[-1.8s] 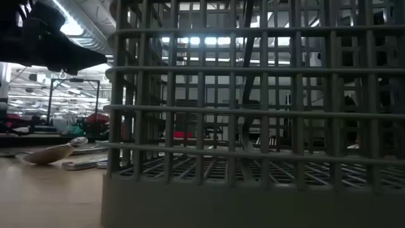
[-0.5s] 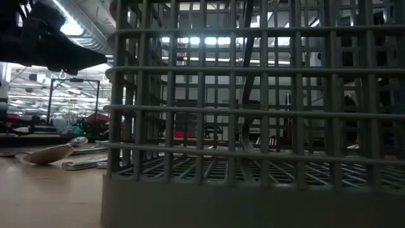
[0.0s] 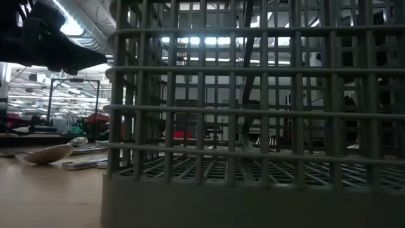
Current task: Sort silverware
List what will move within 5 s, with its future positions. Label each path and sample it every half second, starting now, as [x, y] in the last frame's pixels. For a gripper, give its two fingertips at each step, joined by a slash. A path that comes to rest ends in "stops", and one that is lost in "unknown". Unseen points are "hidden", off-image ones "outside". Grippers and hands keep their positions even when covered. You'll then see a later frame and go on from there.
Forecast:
wide metal knife: [282, 151] [282, 151] [282, 151] [282, 151] [282, 151] [282, 151] [282, 151] [282, 150] [285, 136] [286, 95] [266, 67]
robot's right gripper: [321, 49]/[316, 54] [317, 35]/[313, 41] [310, 38]/[309, 43] [311, 69]/[311, 70] [321, 106]/[321, 106] [323, 133]/[322, 134] [328, 146]/[326, 146] [330, 150]/[330, 150] [326, 130]/[326, 130] [318, 87]/[318, 87] [301, 47]/[301, 47]

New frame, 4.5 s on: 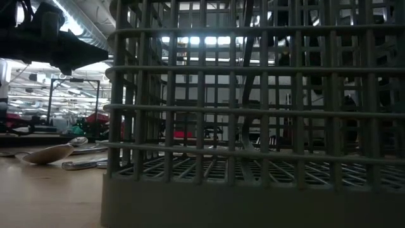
wide metal knife: [286, 95] [266, 67] [247, 38] [229, 16] [221, 18] [212, 19] [206, 20] stops
robot's left gripper: [108, 57]/[109, 55] [108, 57]/[109, 55] [109, 54]/[109, 51] [117, 26]/[116, 21] [168, 18]/[169, 13] [214, 13]/[216, 4] [229, 20]/[232, 3] [233, 6]/outside [238, 13]/outside [237, 18]/[239, 9] [238, 14]/[238, 13]
robot's right gripper: [318, 87]/[318, 87] [301, 47]/[301, 47] [307, 10]/[306, 10] outside [246, 1]/[245, 0] outside outside outside outside [229, 10]/[227, 9] [226, 8]/[225, 7]

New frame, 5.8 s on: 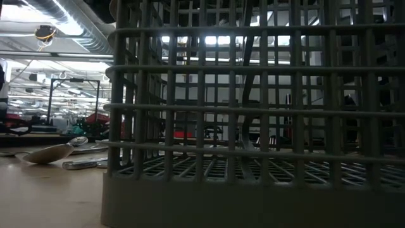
wide metal knife: [208, 19] [214, 14] hidden hidden hidden [192, 13] [185, 51] [189, 74] [191, 77] stops
robot's left gripper: [237, 16]/[237, 16] [231, 10]/[231, 10] outside outside outside outside outside outside outside outside [197, 40]/[196, 38]
robot's right gripper: [231, 13]/[221, 5] [240, 15]/[232, 8] [279, 9]/[273, 6] [290, 4]/[288, 3] [286, 19]/[287, 18] [286, 19]/[286, 18] [286, 19]/[286, 19] [296, 19]/[293, 21] [305, 36]/[300, 37] [323, 90]/[316, 89] [340, 119]/[332, 119]

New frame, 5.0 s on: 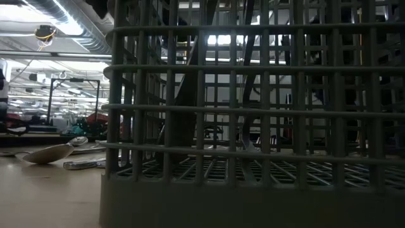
shiny silver table knife: [320, 153] [320, 153] [320, 153] [320, 145] [311, 128] [291, 96] [258, 73] [236, 66] [226, 64] [219, 63] [218, 63]
robot's left gripper: [197, 40]/[196, 38] [194, 50]/[194, 49] [194, 50]/[194, 49] [194, 51]/[194, 49] [188, 62]/[189, 60] [180, 66]/[181, 64] [190, 51]/[191, 48] [204, 53]/[206, 50] [209, 50]/[210, 47] [212, 48]/[213, 44] [213, 57]/[217, 48]
robot's right gripper: [340, 119]/[332, 119] [356, 139]/[347, 137] [355, 150]/[346, 148] [352, 149]/[352, 149] [332, 132]/[331, 132] [296, 95]/[295, 95] [254, 64]/[253, 63] [234, 65]/[233, 64] [224, 61]/[222, 60] [222, 62]/[221, 61] [220, 62]/[219, 61]

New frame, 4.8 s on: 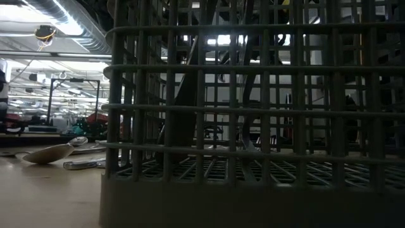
shiny silver table knife: [218, 63] [218, 63] [217, 63] [215, 64] [211, 59] [203, 27] hidden hidden hidden [194, 25] [189, 41]
robot's left gripper: [212, 49]/[216, 39] [219, 65]/[223, 56] [223, 60]/[224, 59] [224, 59]/[224, 59] [218, 59]/[219, 59] [197, 20]/[197, 20] outside outside outside outside outside
robot's right gripper: [221, 62]/[220, 61] [220, 62]/[218, 61] [220, 62]/[218, 61] [220, 64]/[217, 60] [229, 63]/[223, 54] [267, 73]/[265, 67] [273, 86]/[273, 83] [271, 88]/[271, 86] stops

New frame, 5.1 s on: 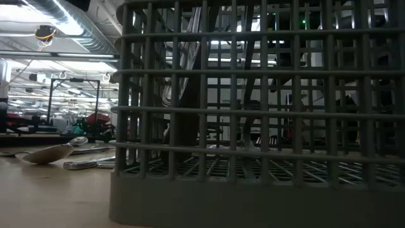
shiny silver table knife: [188, 44] [187, 51] [194, 82] stops
robot's left gripper: outside outside outside outside outside [182, 30]/[177, 23] [175, 56]/[171, 49] stops
robot's right gripper: [271, 88]/[271, 86] [271, 88]/[271, 86] [271, 88]/[271, 86] [271, 89]/[271, 89] [271, 104]/[272, 106] [269, 117]/[271, 118] [279, 105]/[280, 108] [302, 112]/[303, 114] [308, 123]/[306, 125] [283, 134]/[282, 134] [274, 132]/[274, 133]

